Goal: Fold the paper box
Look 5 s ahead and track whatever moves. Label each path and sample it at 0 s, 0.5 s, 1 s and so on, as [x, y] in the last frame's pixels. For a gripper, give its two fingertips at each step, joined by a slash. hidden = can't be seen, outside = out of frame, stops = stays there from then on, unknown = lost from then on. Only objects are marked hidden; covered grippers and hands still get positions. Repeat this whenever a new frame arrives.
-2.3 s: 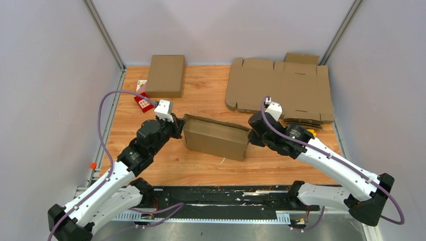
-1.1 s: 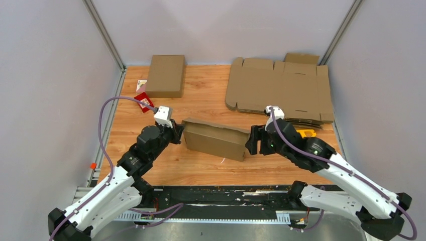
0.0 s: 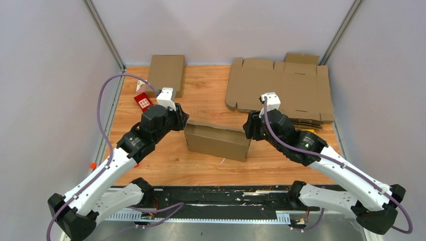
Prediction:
brown cardboard box: [217, 140] [210, 159] [206, 178] [206, 177] [206, 170] [209, 149] stops
robot's left gripper: [184, 114]/[188, 115] [185, 128]/[185, 128] [183, 131]/[186, 132] [179, 136]/[183, 137] [178, 137]/[182, 137] [178, 138]/[182, 138] [186, 146]/[186, 146] [211, 182]/[211, 182] [210, 188]/[210, 188] [208, 179]/[208, 179] [199, 170]/[199, 170]
robot's right gripper: [244, 126]/[254, 124] [248, 143]/[253, 142] [228, 159]/[243, 147] [216, 195]/[223, 173] [210, 188]/[218, 169] [216, 166]/[230, 150] [220, 134]/[237, 125] [218, 130]/[233, 126] [214, 127]/[228, 122] [208, 114]/[223, 110] [213, 130]/[226, 126]

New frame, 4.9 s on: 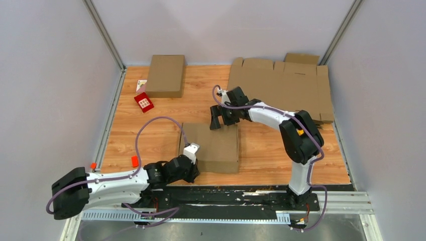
brown cardboard box: [210, 148] [220, 150] [218, 151] [218, 151] [222, 149] [221, 149] [221, 150] [222, 145] [220, 140] [219, 136] [221, 136]
robot's left gripper: [199, 172]/[199, 172] [198, 164]/[198, 164] [192, 160]/[192, 160] [192, 161]/[192, 161] [201, 157]/[201, 157] [202, 159]/[202, 159] [201, 162]/[201, 162] [203, 154]/[203, 154] [201, 143]/[201, 143] [220, 115]/[220, 115] [218, 120]/[218, 120]
robot's right gripper: [211, 128]/[224, 124] [225, 146]/[239, 141] [226, 147]/[240, 142] [228, 144]/[241, 140] [231, 143]/[237, 141] [231, 141]/[236, 140] [229, 138]/[233, 139] [232, 132]/[235, 133] [232, 134]/[237, 135] [228, 145]/[235, 145] [231, 144]/[239, 144]

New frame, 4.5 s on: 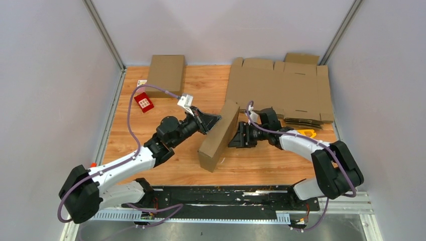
robot's left gripper: [220, 115]/[220, 115] [218, 120]/[218, 120] [213, 127]/[213, 127] [214, 142]/[214, 142] [215, 147]/[215, 147] [216, 136]/[216, 136] [214, 142]/[214, 142] [213, 153]/[213, 153] [213, 142]/[213, 142] [213, 150]/[213, 150] [192, 116]/[194, 117]
robot's right gripper: [228, 145]/[235, 146] [231, 144]/[239, 144] [237, 121]/[242, 120] [223, 95]/[223, 95] [223, 97]/[223, 97] [224, 90]/[224, 90] [223, 100]/[224, 100] [224, 100]/[224, 101] [224, 100]/[224, 100] [224, 101]/[225, 101] [237, 94]/[237, 94]

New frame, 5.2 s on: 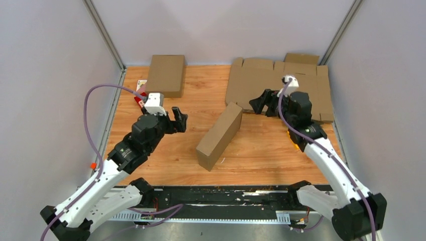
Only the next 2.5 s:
robot's left gripper: [167, 114]/[186, 114] [157, 118]/[176, 118] [139, 125]/[157, 122] [141, 123]/[158, 120] [139, 122]/[157, 119] [143, 119]/[161, 118]
robot's right gripper: [251, 101]/[265, 101] [267, 116]/[287, 115] [285, 116]/[304, 119] [280, 120]/[299, 121] stops

